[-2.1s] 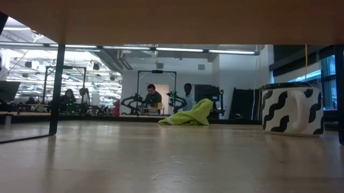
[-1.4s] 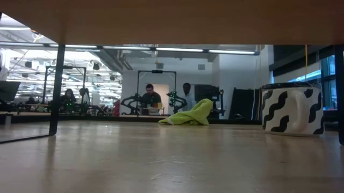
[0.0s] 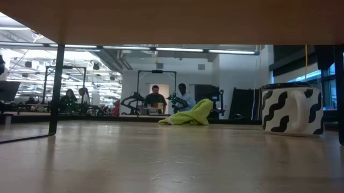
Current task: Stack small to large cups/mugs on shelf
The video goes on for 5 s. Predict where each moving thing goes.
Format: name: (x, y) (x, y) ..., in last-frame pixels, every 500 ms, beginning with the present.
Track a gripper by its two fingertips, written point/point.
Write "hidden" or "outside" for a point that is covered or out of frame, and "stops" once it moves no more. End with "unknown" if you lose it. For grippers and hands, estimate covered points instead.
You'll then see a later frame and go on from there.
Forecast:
white mug with black wavy stripes: (293, 109) (293, 109) (293, 109) (291, 109) (278, 109) (252, 108) (238, 108) (230, 107) (220, 107) (202, 107) (173, 107)
right gripper: (320, 69)/(326, 70) (323, 79)/(328, 81) (324, 89)/(330, 91) (320, 100)/(326, 102) (303, 105)/(308, 107) (274, 105)/(279, 108) (261, 105)/(265, 107) (255, 93)/(258, 95) (242, 89)/(245, 92) (217, 95)/(222, 99) (181, 95)/(185, 97)

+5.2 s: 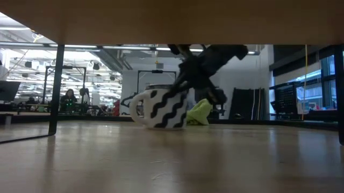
white mug with black wavy stripes: (162, 107) (155, 107) (155, 107) (155, 107) (155, 107) (155, 107) (155, 107) (155, 107) (159, 105) (162, 97) (156, 74)
left gripper: outside outside (114, 57)/(112, 59) (125, 64)/(120, 72) (133, 86)/(126, 93) (133, 97)/(125, 100) (137, 107)/(127, 105) (137, 110)/(131, 107) (140, 106)/(137, 104) (142, 94)/(139, 92) (139, 69)/(136, 67)
right gripper: (166, 94)/(170, 96) (158, 94)/(163, 95) (182, 82)/(191, 90) (204, 70)/(216, 78) (209, 66)/(220, 73) (212, 68)/(223, 75) (213, 68)/(223, 76) (213, 68)/(224, 76) (213, 68)/(224, 76) (216, 71)/(226, 78) (217, 75)/(227, 79)

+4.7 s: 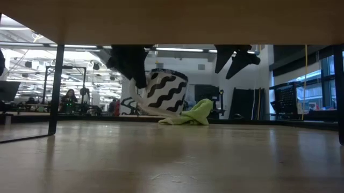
white mug with black wavy stripes: (162, 93) (152, 62) (139, 38) hidden hidden hidden hidden hidden hidden hidden hidden
left gripper: (142, 88)/(139, 86) (136, 56)/(133, 55) outside outside outside outside outside outside outside outside outside
right gripper: (217, 73)/(227, 79) (218, 76)/(227, 80) (218, 75)/(226, 80) (218, 74)/(227, 80) (219, 73)/(227, 79) (214, 67)/(222, 76) (205, 55)/(212, 68) outside outside outside outside

